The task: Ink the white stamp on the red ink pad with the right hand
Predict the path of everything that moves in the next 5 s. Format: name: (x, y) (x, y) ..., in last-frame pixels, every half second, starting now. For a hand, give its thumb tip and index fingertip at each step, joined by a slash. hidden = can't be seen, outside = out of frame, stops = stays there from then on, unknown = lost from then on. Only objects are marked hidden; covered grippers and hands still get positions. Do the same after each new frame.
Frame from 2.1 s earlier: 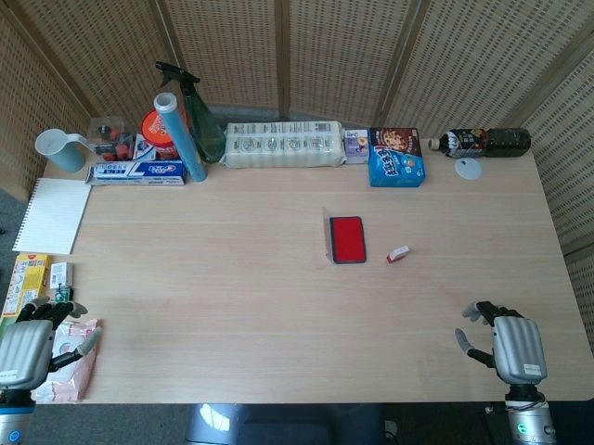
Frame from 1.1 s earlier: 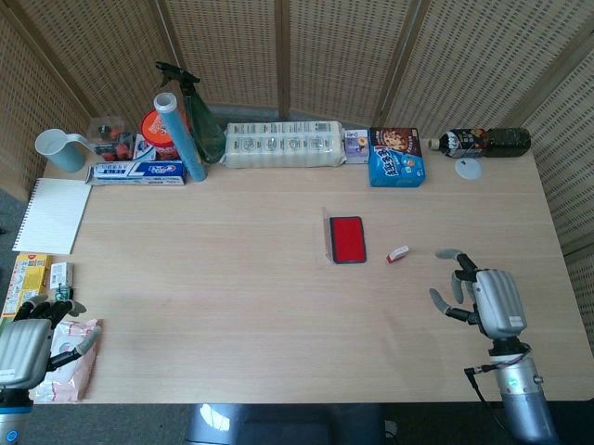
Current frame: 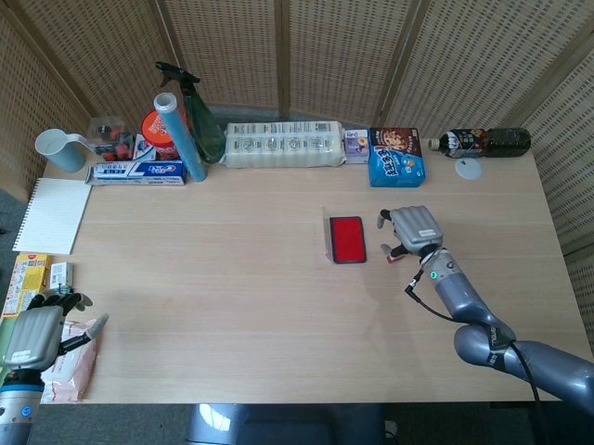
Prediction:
small white stamp with red end: (398, 254) (398, 254) (398, 254) (398, 254) (398, 254) (396, 255) (378, 252) (355, 245) (346, 248) stops
right robot hand: (382, 246)/(380, 227) (393, 258)/(391, 240) (406, 256)/(403, 240) (405, 258)/(401, 244) (403, 258)/(398, 248) (400, 259)/(396, 250) (382, 255)/(380, 246) (359, 248)/(357, 238) (350, 251)/(346, 241) stops

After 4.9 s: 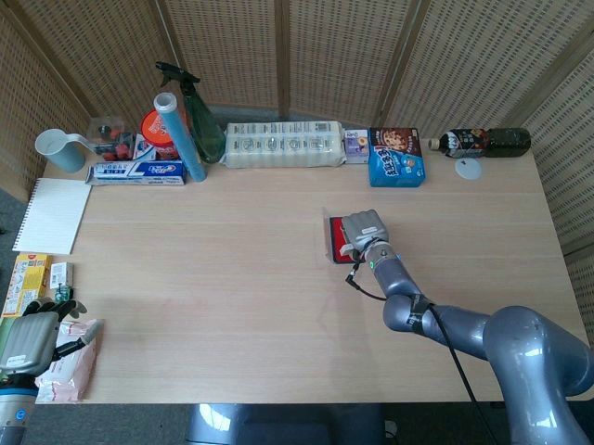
small white stamp with red end: (347, 249) (347, 249) (347, 249) (368, 259) (388, 277) (398, 289) (401, 292) (403, 293) stops
left robot hand: (100, 323)/(86, 311) (97, 322)/(85, 311) (99, 323)/(86, 311) (107, 321)/(93, 310) (113, 323)/(98, 311) stops
right robot hand: (350, 252)/(347, 243) (350, 252)/(346, 243) (350, 252)/(347, 243) (373, 261)/(371, 252) (393, 280)/(390, 270) (402, 292)/(400, 282) (405, 295)/(403, 285) (407, 296)/(405, 287) (408, 297)/(406, 287) (408, 298)/(406, 285) (409, 299)/(404, 279)

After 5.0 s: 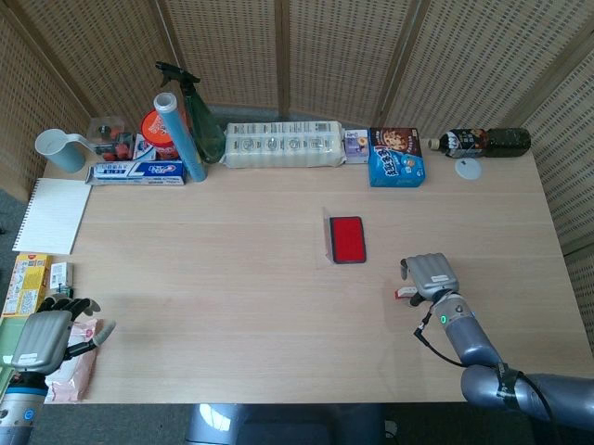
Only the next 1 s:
left robot hand: (114, 323)/(100, 311) (106, 324)/(92, 312) (99, 333)/(86, 322)
right robot hand: (409, 299)/(404, 279) (394, 283)/(402, 269) (420, 284)/(433, 276)

